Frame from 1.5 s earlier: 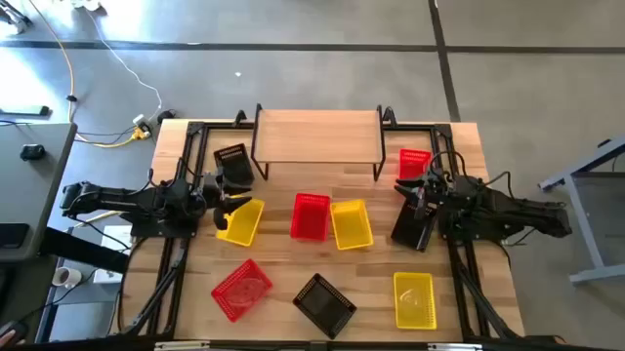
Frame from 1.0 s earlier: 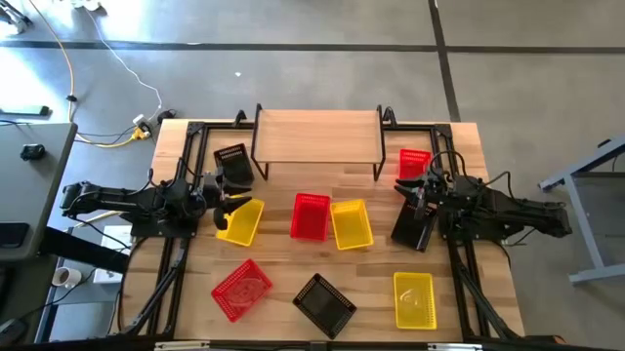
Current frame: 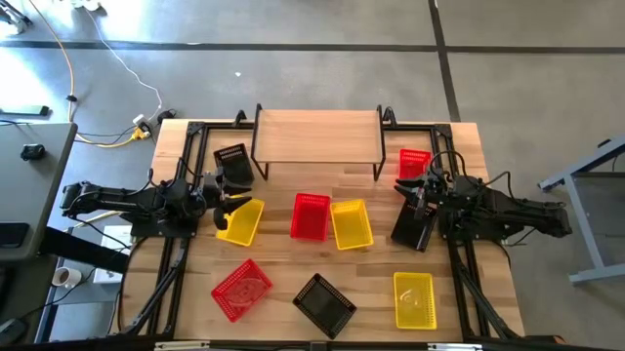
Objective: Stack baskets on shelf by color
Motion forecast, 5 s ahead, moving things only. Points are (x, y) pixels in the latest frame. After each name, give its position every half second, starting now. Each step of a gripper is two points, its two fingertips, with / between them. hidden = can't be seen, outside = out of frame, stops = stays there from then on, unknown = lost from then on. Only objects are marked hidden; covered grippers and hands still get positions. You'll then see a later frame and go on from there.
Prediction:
robot's right gripper: (393, 186)/(395, 181) (393, 186)/(395, 181) (393, 186)/(395, 181) (394, 185)/(395, 181) (396, 179)/(397, 175) (404, 178)/(405, 174) (404, 201)/(405, 197) (408, 222)/(410, 218) (406, 231)/(409, 227) (404, 238)/(407, 234) (402, 246)/(405, 241)

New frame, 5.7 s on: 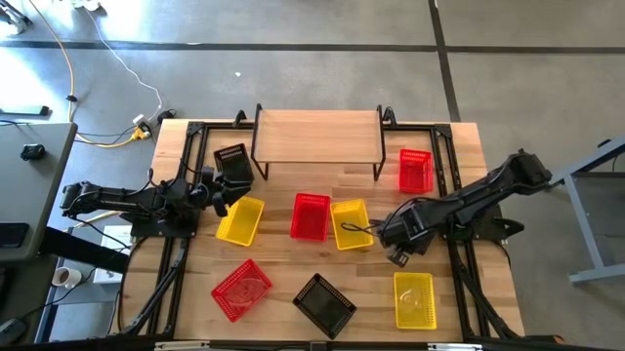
black plastic basket: (413, 227) (398, 219) (385, 194) (374, 158) (366, 115) (362, 113) (362, 123) (363, 128) stops
robot's right gripper: (404, 247)/(405, 246) (389, 236)/(389, 236) (376, 215)/(376, 215) (367, 170)/(367, 170) (364, 134)/(364, 134) (359, 144)/(359, 144) (361, 147)/(361, 147) (362, 154)/(362, 154) (363, 153)/(363, 151) stops

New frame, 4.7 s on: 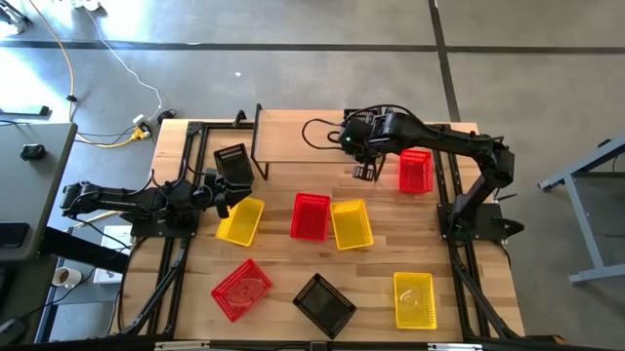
yellow plastic basket: (240, 220) (240, 220) (240, 220) (240, 220) (240, 220) (240, 220) (240, 220) (240, 220) (241, 223) (255, 208) (261, 152)
robot's left gripper: (251, 188)/(252, 192) (251, 189)/(252, 193) (247, 186)/(249, 191) (242, 190)/(242, 196) (237, 213)/(235, 223) (233, 236)/(230, 245) (235, 238)/(234, 247) (233, 240)/(233, 247) (234, 244)/(234, 245) (251, 232)/(251, 232) (259, 180)/(259, 180)
robot's right gripper: (360, 154)/(362, 149) (358, 146)/(359, 142) (352, 134)/(354, 130) (352, 131)/(354, 127) (350, 138)/(353, 134) (348, 146)/(350, 142) stops

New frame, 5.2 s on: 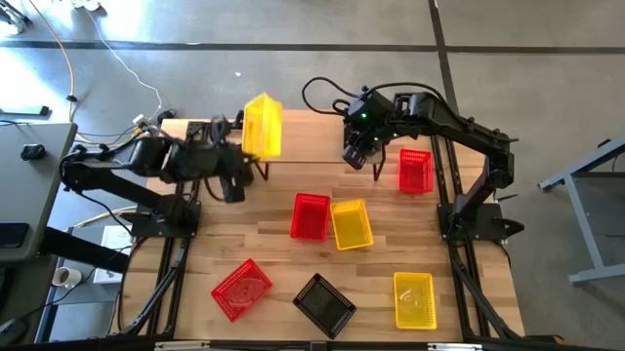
yellow plastic basket: (262, 127) (262, 89) (267, 105) (272, 122) (275, 132) stops
robot's left gripper: (259, 156)/(259, 156) (264, 120)/(264, 120) (273, 140)/(273, 140) (274, 152)/(274, 152) (271, 155)/(271, 155) (270, 153)/(270, 153) (271, 153)/(271, 153) (271, 152)/(272, 155) (275, 149)/(275, 154) (275, 141)/(277, 150) (259, 137)/(261, 145)
robot's right gripper: (348, 143)/(350, 140) (350, 137)/(353, 134) (350, 137)/(353, 134) (350, 137)/(353, 134) (350, 137)/(353, 134) (350, 137)/(353, 134) (350, 137)/(353, 134) (350, 137)/(353, 134) (350, 137)/(353, 134) (344, 143)/(346, 140) (330, 163)/(332, 156)

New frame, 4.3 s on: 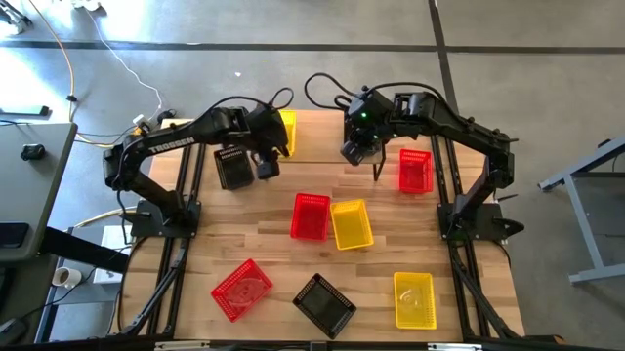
red plastic basket: (311, 216) (311, 216) (311, 216) (311, 216) (311, 216) (311, 216) (311, 216) (312, 219) (306, 214) (308, 171) (316, 130)
robot's left gripper: (277, 146)/(279, 154) (267, 136)/(269, 144) (253, 136)/(255, 145) (246, 154)/(248, 162) (239, 167)/(240, 175) stops
robot's right gripper: (349, 140)/(352, 137) (336, 153)/(338, 149) (320, 195)/(322, 185) (312, 231)/(312, 221) (308, 240)/(309, 231) (306, 246)/(307, 237) (309, 246)/(310, 239) (313, 243)/(313, 243) (309, 236)/(309, 236) (313, 199)/(313, 199) (322, 151)/(322, 151)

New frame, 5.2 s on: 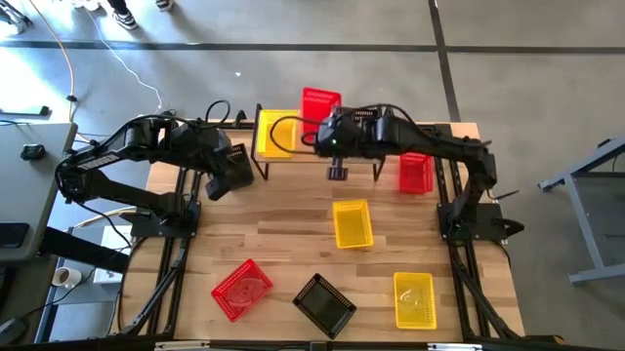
red plastic basket: (320, 116) (320, 124) (319, 131) stops
robot's left gripper: (235, 165)/(238, 173) (234, 163)/(238, 170) (234, 163)/(238, 170) (234, 163)/(238, 170) (234, 163)/(238, 170) (234, 163)/(238, 170) (234, 163)/(238, 170) (233, 159)/(239, 165) (227, 159)/(233, 165) (234, 177)/(238, 185) (232, 187)/(236, 194)
robot's right gripper: (324, 143)/(324, 143) (323, 149)/(323, 149) (324, 154)/(324, 154) (325, 156)/(325, 156) (322, 155)/(322, 155) (320, 156)/(321, 149) (316, 155)/(318, 150) (315, 148)/(317, 143) (316, 131)/(318, 125) (323, 123)/(326, 117) (325, 119)/(328, 113)

